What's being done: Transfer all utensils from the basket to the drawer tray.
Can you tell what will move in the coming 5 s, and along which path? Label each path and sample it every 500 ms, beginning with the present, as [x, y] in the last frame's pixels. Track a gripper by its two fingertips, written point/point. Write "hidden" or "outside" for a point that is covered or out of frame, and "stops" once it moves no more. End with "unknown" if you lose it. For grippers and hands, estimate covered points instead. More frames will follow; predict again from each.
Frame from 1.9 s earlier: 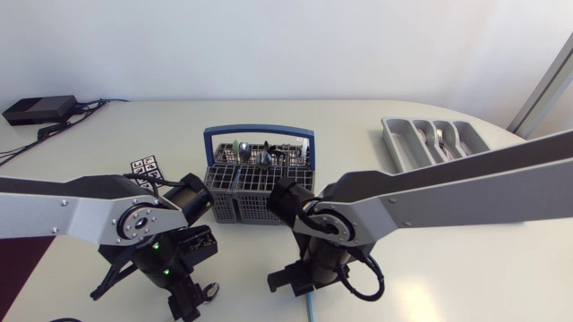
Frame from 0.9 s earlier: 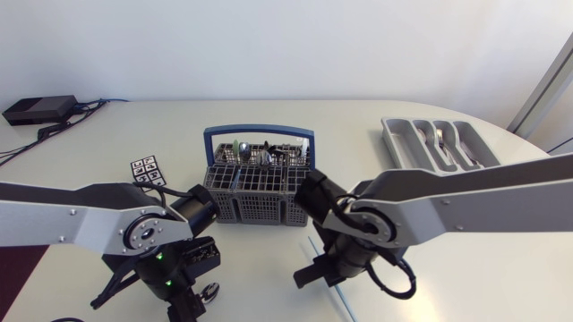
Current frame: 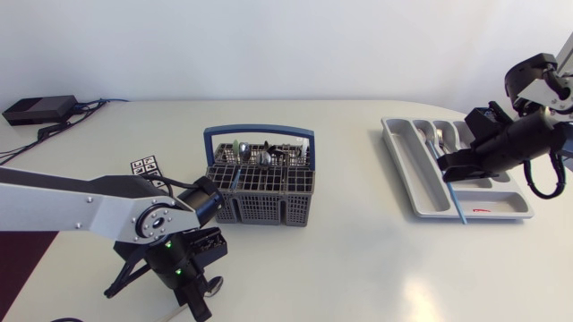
light blue straw: [447, 182] [429, 171] [421, 173] [413, 175] stops
small metal spoon: [195, 301] [197, 285] [218, 235] [239, 185] [261, 157] [283, 134] [307, 118] [338, 126] [406, 142] [480, 174] [492, 196]
robot's left gripper: [201, 297]/[202, 298] [208, 279]/[208, 280] [225, 240]/[226, 240] [245, 187]/[246, 187] [276, 130]/[276, 130] [302, 99]/[302, 99] [307, 103]/[307, 103] [289, 59]/[306, 54] [216, 27]/[241, 17] [201, 97]/[224, 100] [201, 131]/[223, 141]
robot's right gripper: [444, 182]/[445, 182] [426, 171]/[426, 171] [415, 168]/[418, 168] [400, 149]/[430, 148] [333, 130]/[360, 129] [285, 132]/[310, 126] [293, 124]/[301, 122] [299, 143]/[299, 143] [395, 163]/[396, 163] [482, 191]/[482, 191] [491, 197]/[491, 197]

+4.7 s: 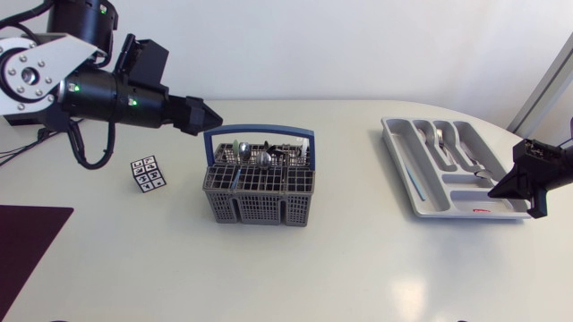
small metal spoon: [497, 189] [489, 200] [484, 207] [483, 208] hidden hidden hidden [483, 208] stops
light blue straw: [235, 184] [235, 184] [235, 184] [235, 184] [235, 184] [236, 185] [222, 161] [229, 114] [253, 122] [295, 116] [337, 110]
small metal spoon: [265, 166] [265, 166] [265, 166] [265, 166] [265, 166] [264, 169] [255, 173] stops
robot's left gripper: [202, 116]/[225, 122] [196, 139]/[217, 151] [189, 154]/[209, 171] [216, 167]/[234, 189] [237, 170]/[247, 182] [245, 172]/[246, 173] [234, 130]/[235, 131] [232, 69]/[233, 69] [258, 76]/[258, 76] [272, 78]/[273, 78] [258, 20]/[274, 7]
robot's right gripper: [487, 198]/[487, 198] [490, 206]/[490, 206] [498, 211]/[500, 185] [440, 215]/[447, 180] [368, 224]/[377, 188] [345, 234]/[354, 196] [319, 229]/[331, 190] [276, 189]/[299, 147] [248, 161]/[268, 138] [259, 148]/[265, 142] [269, 164]/[269, 164]

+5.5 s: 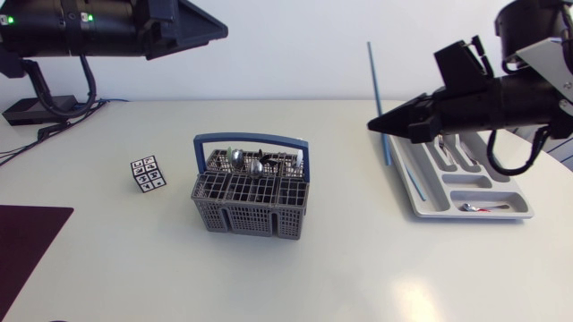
light blue straw: [379, 104] [423, 147] [420, 170] [415, 178] [415, 178] hidden hidden hidden [415, 178] hidden hidden
robot's left gripper: [208, 36]/[230, 27] [205, 139]/[225, 155] [221, 169]/[239, 191] [221, 167]/[239, 189] [217, 169]/[233, 191] [220, 173]/[234, 194] stops
robot's right gripper: [365, 128]/[366, 128] [422, 165]/[422, 165] [417, 180]/[423, 180] [389, 165]/[411, 158] [313, 163]/[335, 143] [264, 190]/[284, 167] [254, 190]/[275, 167] [247, 188]/[270, 164] [247, 184]/[271, 163] [239, 180]/[259, 163] [244, 176]/[252, 169]

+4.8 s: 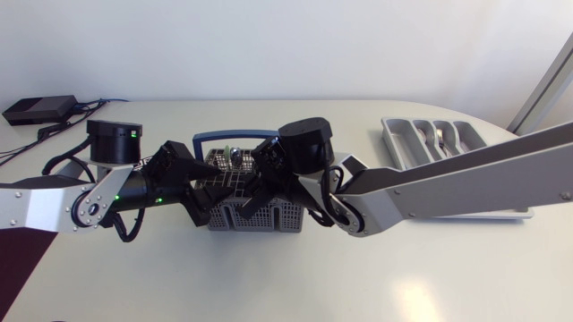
small metal spoon: hidden hidden hidden hidden [248, 165] [250, 157] [321, 120] [444, 159] [482, 191] [487, 205] [487, 208]
robot's left gripper: [222, 171]/[237, 191] [223, 171]/[237, 191] [223, 171]/[237, 191] [224, 172]/[239, 192] [227, 172]/[241, 193] [227, 173]/[241, 194] [221, 175]/[235, 198] [219, 177]/[233, 200] [218, 178]/[233, 201] [215, 179]/[231, 203] [200, 173]/[217, 197]
robot's right gripper: [242, 177]/[254, 167] [247, 173]/[249, 171] [248, 171]/[248, 171] [243, 159]/[243, 159] [239, 151]/[240, 151] [239, 142]/[240, 142] [313, 105]/[313, 105] [432, 148]/[432, 148] [472, 186]/[472, 185] [478, 204]/[488, 193] [462, 185]/[487, 155]

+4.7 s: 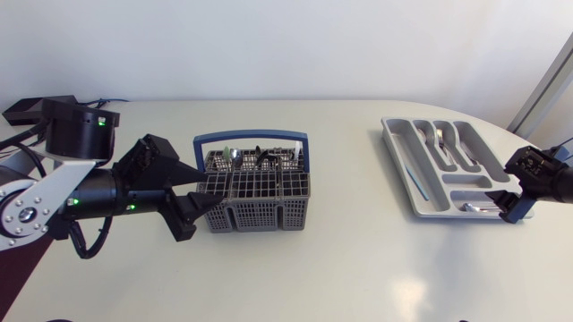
white plastic utensil: [296, 156] [296, 156] [296, 156] [296, 156] [288, 174] [280, 192] [273, 207] [266, 211] [260, 214] [260, 214] [234, 207]
robot's left gripper: [209, 176]/[225, 200] [200, 182]/[216, 206] [187, 206]/[202, 230] [207, 215]/[212, 225] [203, 208]/[207, 213] [203, 183]/[207, 187] [230, 164]/[234, 167] [197, 153]/[201, 157] [192, 213]/[195, 219] [222, 224]/[225, 231] [212, 205]/[215, 210]
robot's right gripper: [483, 198]/[503, 175] [411, 180]/[434, 148] [324, 159]/[341, 142] [303, 143]/[304, 142] [297, 168]/[297, 168] [308, 200]/[308, 200] [281, 231]/[281, 231] [312, 195]/[312, 195] [319, 155]/[319, 155] [303, 155]/[303, 155] [308, 170]/[308, 170]

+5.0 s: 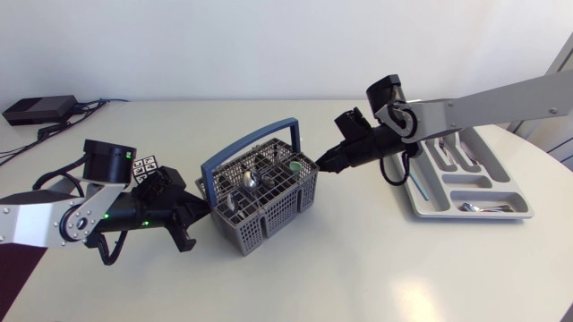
grey cutlery basket with blue handle: [260, 191] [264, 193] [268, 195] [268, 195] [268, 195] [268, 195] [268, 195] [268, 195] [268, 195] stops
robot's left gripper: [212, 205]/[215, 210] [216, 185]/[220, 189] [216, 180]/[219, 185] [191, 163]/[199, 171] [203, 177]/[212, 186] [206, 177]/[216, 185] [209, 173]/[220, 181] [211, 174]/[223, 184] [211, 177]/[222, 187] [212, 175]/[223, 185] [206, 163]/[218, 174]
robot's right gripper: [308, 170]/[308, 170] [318, 205]/[318, 205] [325, 205]/[325, 205] [337, 191]/[349, 181] [335, 195]/[350, 181] [311, 209]/[327, 188] [294, 213]/[310, 189] [293, 214]/[310, 189] [294, 217]/[310, 192] [290, 221]/[307, 194] [286, 228]/[303, 199]

